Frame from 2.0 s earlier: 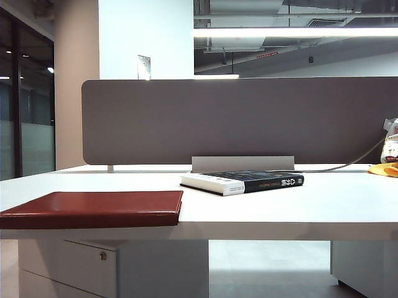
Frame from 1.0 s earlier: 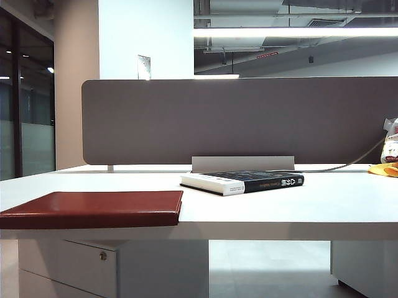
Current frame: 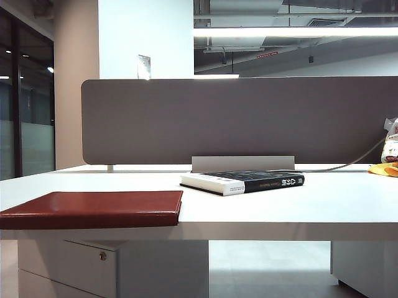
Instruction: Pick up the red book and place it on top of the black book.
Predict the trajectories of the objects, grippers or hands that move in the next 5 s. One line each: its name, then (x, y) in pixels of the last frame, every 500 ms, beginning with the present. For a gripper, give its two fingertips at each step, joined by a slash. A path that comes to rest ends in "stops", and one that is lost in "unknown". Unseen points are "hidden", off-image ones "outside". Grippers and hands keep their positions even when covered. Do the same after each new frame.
robot's left gripper: outside outside outside outside outside outside (5, 212)/(22, 189) (7, 237)/(33, 201) (21, 242)/(44, 207) (33, 242)/(54, 209) (40, 246)/(60, 213)
robot's right gripper: outside outside outside outside outside (393, 6)/(393, 6) (383, 13)/(383, 13) (385, 15)/(385, 15) (386, 17)/(386, 17) stops

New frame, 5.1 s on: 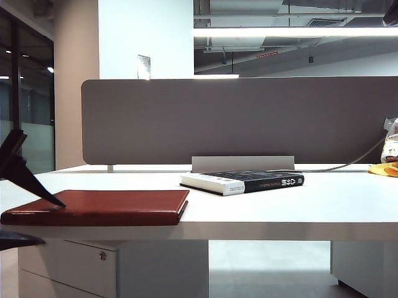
red book: (106, 207) (106, 207) (116, 201) (130, 193) (152, 163) (171, 133) (183, 113) (195, 139) (208, 147) (212, 149) (214, 151)
robot's left gripper: (42, 244)/(61, 210) (46, 236)/(64, 203) (60, 210)/(64, 203) (78, 196)/(81, 189) (100, 159)/(101, 152) (131, 127)/(132, 121) (153, 109)/(154, 103) (168, 132)/(170, 126) (182, 138)/(183, 133) (185, 137)/(187, 132) (185, 141)/(187, 136)
robot's right gripper: (388, 19)/(388, 19) (391, 21)/(391, 21) (391, 22)/(391, 22) (393, 23)/(393, 23) (393, 40)/(393, 40) (390, 52)/(390, 52) (386, 57)/(386, 57) (385, 57)/(385, 57) (376, 76)/(376, 76) (334, 81)/(334, 81) (294, 77)/(294, 77)

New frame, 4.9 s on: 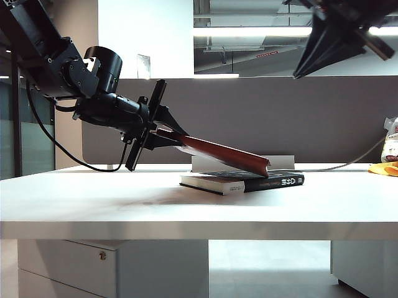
red book: (213, 152) (215, 149) (222, 150) (227, 154) (230, 153) (227, 153) (229, 156) (230, 156) (232, 156) (233, 155) (234, 153)
robot's left gripper: (185, 142)/(187, 138) (187, 136)/(189, 132) (195, 139)/(197, 135) (199, 146)/(201, 141) (203, 145)/(205, 141) (200, 147)/(203, 140) (198, 149)/(203, 139) (198, 151)/(203, 141) (200, 150)/(206, 140) (202, 149)/(207, 139) (204, 145)/(209, 135)
robot's right gripper: (296, 75)/(296, 75) (301, 62)/(301, 62) (306, 40)/(306, 40) (306, 41)/(306, 41) (305, 48)/(305, 48) (309, 52)/(309, 52) (310, 54)/(310, 54) (292, 87)/(292, 87) (270, 125)/(270, 125) (263, 131)/(263, 131) (266, 147)/(266, 147)

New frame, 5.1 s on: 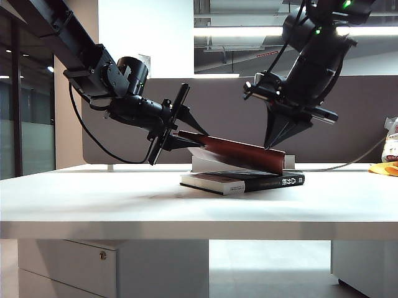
red book: (234, 153) (236, 152) (236, 151) (236, 151) (240, 170) stops
robot's left gripper: (204, 144)/(209, 135) (205, 143)/(210, 133) (207, 142)/(211, 132) (208, 141)/(212, 131) (212, 139)/(218, 120) (214, 133)/(220, 113) (208, 75)/(208, 74) (199, 90)/(200, 89) (207, 83)/(208, 82) stops
robot's right gripper: (267, 147)/(267, 147) (264, 154)/(264, 154) (273, 166)/(273, 166) (276, 158)/(276, 158) (282, 170)/(282, 170) (279, 164)/(279, 164) (280, 169)/(280, 169) (282, 181)/(282, 181) (281, 186)/(281, 186) (277, 164)/(277, 164) (283, 174)/(283, 174)

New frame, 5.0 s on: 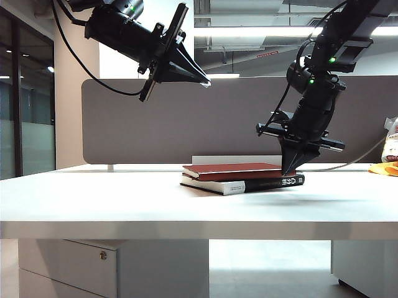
robot's left gripper: (208, 82)/(209, 81) (208, 82)/(209, 81) (208, 81)/(209, 81) (209, 81)/(209, 81) (186, 104)/(186, 103) (188, 162)/(188, 161) (192, 157)/(192, 156) (187, 168)/(188, 168) (194, 171)/(195, 171) (197, 170)/(197, 170) (204, 170)/(204, 170)
robot's right gripper: (283, 175)/(283, 175) (280, 171)/(280, 171) (279, 179)/(279, 179) (275, 169)/(275, 169) (280, 166)/(280, 166) (284, 142)/(284, 142) stops

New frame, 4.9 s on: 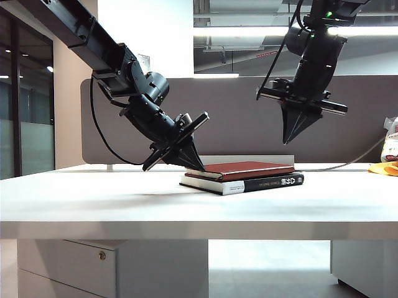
robot's left gripper: (203, 170)/(204, 170) (194, 152)/(194, 151) (156, 80)/(157, 79) (126, 62)/(127, 61) (80, 21)/(80, 21) outside outside outside outside outside outside
robot's right gripper: (285, 143)/(285, 143) (286, 132)/(286, 132) (304, 64)/(304, 64) (326, 36)/(326, 36) (363, 18)/(363, 18) outside outside outside outside outside outside

